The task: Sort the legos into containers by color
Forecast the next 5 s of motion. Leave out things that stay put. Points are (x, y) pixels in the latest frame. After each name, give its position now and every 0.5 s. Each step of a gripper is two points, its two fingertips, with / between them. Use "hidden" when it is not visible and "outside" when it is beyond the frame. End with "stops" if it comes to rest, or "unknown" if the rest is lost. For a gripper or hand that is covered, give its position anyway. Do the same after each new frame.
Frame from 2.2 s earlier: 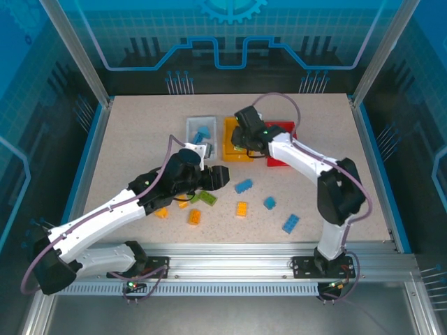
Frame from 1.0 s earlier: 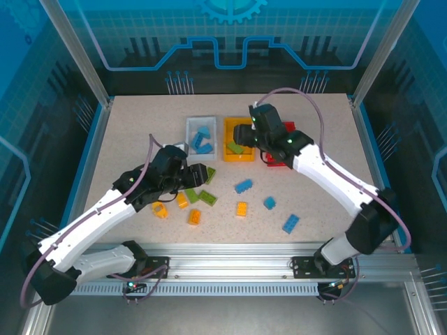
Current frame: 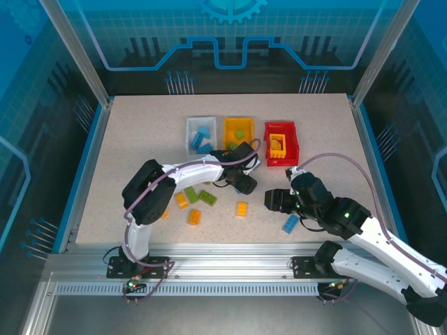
blue arch brick: (243, 186) (242, 187) (213, 150) (203, 137) (208, 137) stops
orange rectangular brick: (242, 209) (242, 209) (242, 209) (242, 209) (242, 209) (242, 209) (243, 206) (250, 193) (279, 133) (283, 135) hidden
robot's left gripper: (239, 180)/(249, 188) (241, 183)/(245, 186) (201, 133)/(206, 133) (202, 135)/(206, 133) (199, 129)/(208, 125) (200, 150)/(212, 149) (188, 182)/(199, 181) (192, 183)/(203, 181) (223, 165)/(234, 164) (230, 165)/(242, 164) (230, 173)/(243, 173)
robot's right gripper: (267, 195)/(283, 195) (266, 195)/(281, 195) (231, 190)/(244, 184) (212, 176)/(226, 169) (223, 182)/(238, 178) (237, 210)/(254, 209) (235, 207)/(247, 208) (249, 191)/(256, 191) (283, 130)/(288, 130) (277, 131)/(289, 131) (274, 126)/(290, 127)

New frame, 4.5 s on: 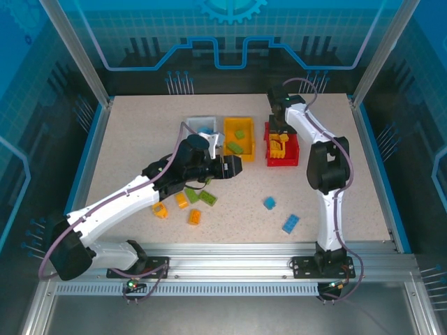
small square blue brick: (270, 203) (270, 203) (270, 203) (270, 203) (260, 196) hidden (201, 137) stops
robot's left gripper: (230, 165)/(242, 164) (231, 174)/(243, 173) (253, 203)/(269, 198) (258, 208)/(273, 199) (266, 204)/(272, 200) (223, 160)/(229, 155) (195, 135)/(202, 132) (192, 132)/(205, 126) (162, 155)/(178, 149) (149, 201)/(164, 196) (149, 201)/(163, 196)
robot's right gripper: (277, 130)/(289, 131) (274, 127)/(290, 127) (286, 171)/(306, 169) (291, 177)/(310, 174) (289, 179)/(308, 177) (258, 181)/(274, 177) (212, 173)/(227, 167) (214, 175)/(229, 170) (193, 211)/(210, 206) (187, 216)/(206, 218) (190, 219)/(203, 221)

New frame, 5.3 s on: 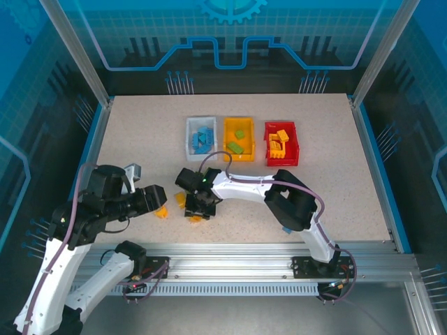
orange rectangular brick: (196, 216) (231, 184) (267, 152) (285, 143) (288, 147) stops
long blue brick: (291, 223) (291, 223) (291, 223) (291, 223) (291, 223) (291, 223) hidden hidden hidden hidden (199, 133)
robot's left gripper: (151, 200)/(165, 195) (177, 186)/(188, 180) (222, 174)/(234, 171) (234, 165)/(246, 163) (243, 174)/(256, 175) (276, 211)/(294, 221) (283, 212)/(299, 223) (282, 218)/(294, 227) (281, 218)/(288, 223) (236, 159)/(245, 160) (196, 132)/(204, 130)
robot's right gripper: (191, 216)/(199, 218) (222, 184)/(230, 185) (281, 143)/(288, 143) (284, 140)/(296, 139) (280, 129)/(297, 128) (307, 153)/(330, 154) (306, 172)/(326, 174) (306, 170)/(326, 172) (304, 171)/(324, 174) (270, 169)/(286, 168) (207, 170)/(222, 164)

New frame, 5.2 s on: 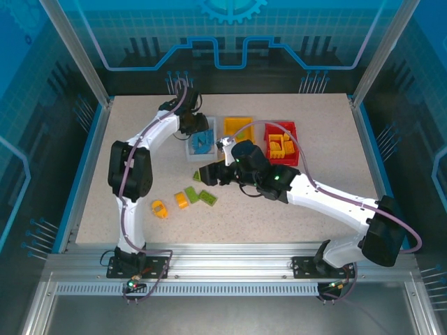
orange oval lego piece: (159, 209) (159, 209) (159, 209) hidden hidden hidden hidden (278, 137) (277, 136) hidden (277, 136)
robot's left gripper: (196, 130)/(203, 127) (195, 127)/(207, 123) (151, 140)/(165, 133) (113, 194)/(128, 185) (112, 196)/(126, 187) (146, 178)/(159, 171) (230, 160)/(245, 159) (257, 151)/(273, 151) (235, 154)/(253, 154) (193, 167)/(211, 167) (203, 169)/(219, 175)
robot's right gripper: (201, 170)/(216, 164) (205, 170)/(221, 164) (173, 213)/(187, 200) (151, 216)/(166, 202) (156, 212)/(164, 206) (194, 164)/(203, 159) (276, 137)/(286, 138) (275, 134)/(286, 135) (275, 126)/(290, 127) (242, 172)/(258, 165) (233, 213)/(248, 204)

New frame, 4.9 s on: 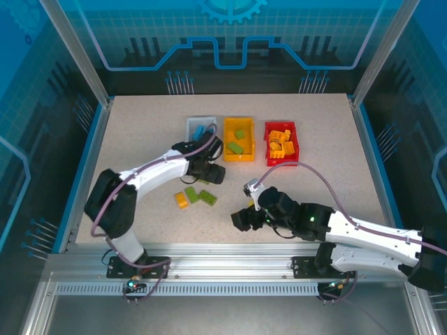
long green brick: (209, 175) (209, 175) (210, 175) (216, 170) (237, 139) (238, 144) (240, 143) (241, 143) (241, 143) (241, 143) hidden
robot's left gripper: (201, 172)/(218, 177) (204, 166)/(219, 172) (208, 172)/(215, 175) (214, 164)/(221, 166) (238, 130)/(245, 131) (234, 135)/(246, 134) (217, 126)/(229, 124) (140, 170)/(153, 164) (120, 197)/(132, 190) (121, 198)/(133, 191) (129, 196)/(142, 189)
robot's right gripper: (233, 214)/(248, 204) (233, 211)/(249, 202) (233, 210)/(249, 202) (243, 199)/(260, 193) (259, 164)/(277, 164) (257, 163)/(274, 163) (230, 179)/(248, 174) (178, 205)/(193, 197) (177, 206)/(189, 200) (177, 205)/(185, 201) (183, 196)/(190, 193)

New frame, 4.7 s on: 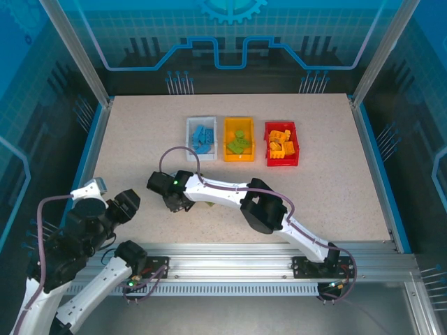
smooth-sided green brick: hidden (191, 192) (191, 192) (191, 192) (191, 192) (191, 192) (191, 192) (191, 192) (189, 193) (186, 187) (218, 154)
robot's left gripper: (123, 198)/(135, 192) (151, 185)/(163, 179) (236, 163)/(251, 162) (254, 162)/(269, 162) (242, 163)/(258, 162) (186, 182)/(202, 174) (185, 193)/(198, 184) (187, 194)/(197, 187) (187, 192)/(191, 189) (184, 185)/(186, 183) (219, 149)/(220, 148)
robot's right gripper: (178, 204)/(184, 201) (205, 170)/(213, 168) (283, 146)/(290, 147) (277, 147)/(287, 148) (277, 138)/(290, 140) (235, 183)/(249, 175) (226, 202)/(239, 193) (226, 201)/(240, 193) (226, 200)/(240, 192) (226, 198)/(239, 191) (242, 171)/(256, 169)

